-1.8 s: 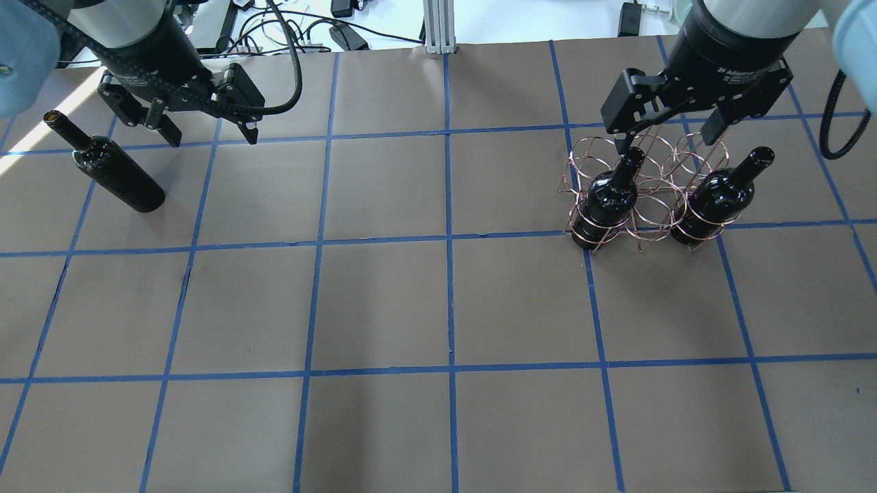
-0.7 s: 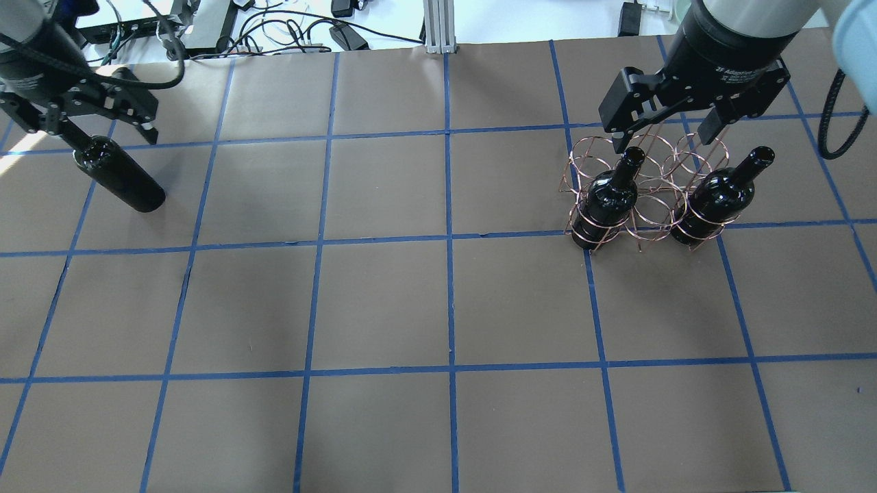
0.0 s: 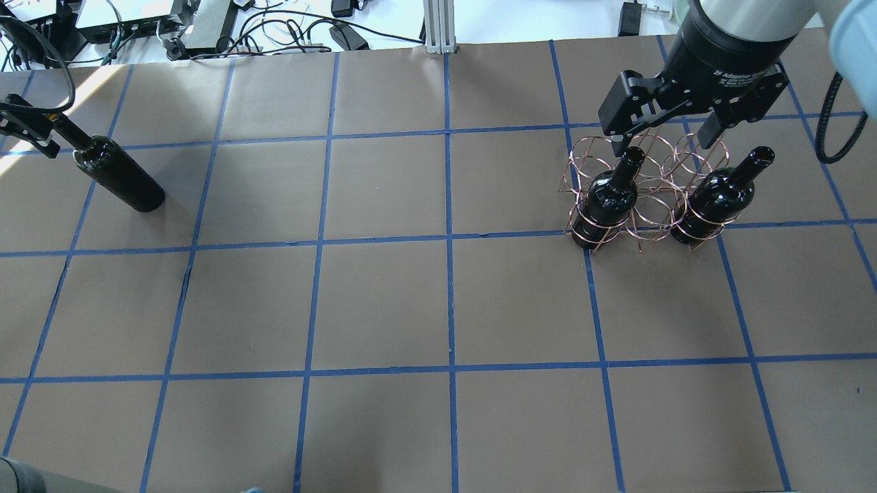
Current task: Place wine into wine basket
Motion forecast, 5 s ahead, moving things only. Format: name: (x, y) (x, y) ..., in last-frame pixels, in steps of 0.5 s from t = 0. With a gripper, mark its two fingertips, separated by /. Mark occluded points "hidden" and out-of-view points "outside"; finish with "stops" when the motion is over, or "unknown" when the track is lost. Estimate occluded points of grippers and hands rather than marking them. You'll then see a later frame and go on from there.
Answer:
dark wine bottle: (114, 168) (114, 168) (114, 168) (114, 168) (114, 168) (125, 175) (152, 191) (240, 226) (332, 270) (369, 303) (371, 301)
robot's left gripper: outside/(52, 151) (8, 128)/(62, 131) (26, 128)/(76, 131) (42, 133)/(86, 136) (54, 128)/(83, 130) (60, 127)/(78, 129) (100, 151)/(119, 153) (199, 182)/(220, 181) (314, 238)/(337, 235) (344, 271)/(367, 269) (347, 270)/(370, 268)

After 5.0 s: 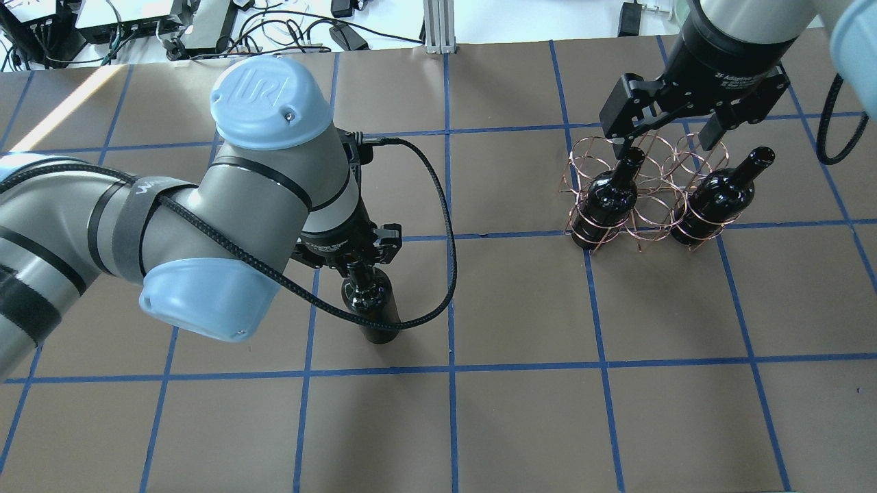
robot's left gripper: (347, 270)/(370, 268) (350, 266)/(372, 264) (344, 254)/(379, 250) (279, 222)/(347, 207) (210, 190)/(286, 173) (199, 201)/(278, 185) (188, 194)/(268, 178) (131, 172)/(214, 155) (116, 169)/(199, 151) stops
robot's right gripper: (620, 152)/(701, 145) (620, 152)/(701, 145) (620, 154)/(701, 147) (614, 158)/(695, 151) (522, 185)/(603, 189) (392, 234)/(467, 241) (338, 259)/(408, 266) (333, 263)/(402, 271) (329, 262)/(394, 270) (336, 278)/(378, 282) (342, 284)/(383, 288)

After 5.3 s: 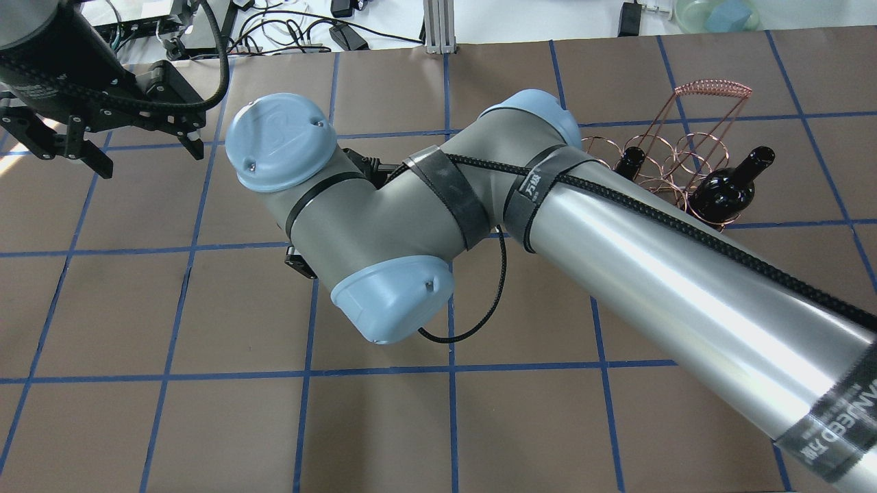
dark wine bottle: hidden hidden hidden hidden (422, 266) (543, 248) (663, 230) (717, 203) (706, 174) (694, 164) (695, 165)
robot's left gripper: (115, 171)/(198, 154) (114, 171)/(198, 154) (114, 171)/(198, 154) (114, 171)/(198, 154) (117, 174)/(201, 157) (166, 206)/(246, 185) (210, 188)/(286, 179) (203, 154)/(275, 155) (209, 159)/(281, 159) stops
robot's right gripper: (344, 283)/(381, 287) (343, 277)/(379, 281) (346, 277)/(378, 280) (353, 273)/(375, 276) (407, 234)/(431, 237) (557, 227)/(586, 226) (695, 193)/(726, 188) (747, 150)/(776, 148) (733, 123)/(760, 121) (724, 113)/(749, 111) (726, 114)/(751, 112)

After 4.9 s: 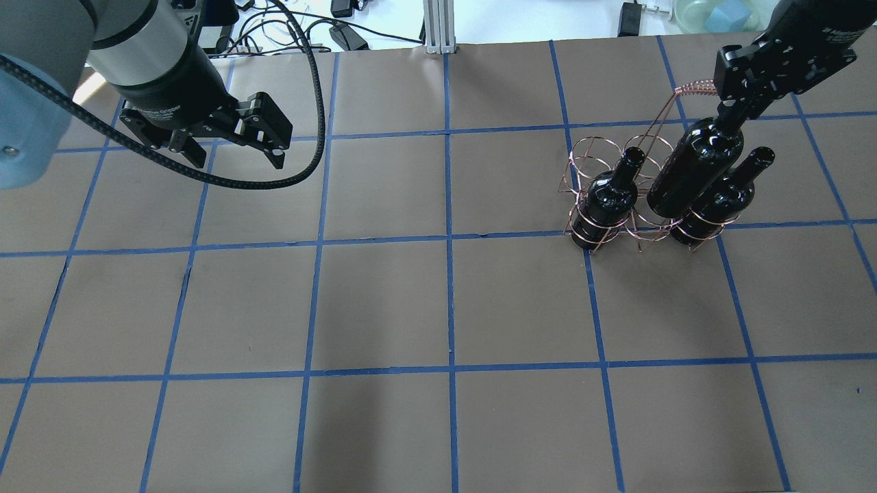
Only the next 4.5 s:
dark wine bottle: (697, 164) (690, 166) (686, 167) (683, 175) (675, 187) (667, 195) stops
robot's right gripper: (727, 113)/(752, 111) (720, 114)/(745, 113) (717, 115)/(741, 114) (711, 124)/(735, 123) (696, 146)/(719, 146) (687, 155)/(709, 155) (684, 162)/(706, 163) (675, 161)/(718, 164) (665, 133)/(726, 135) (632, 120)/(706, 123)

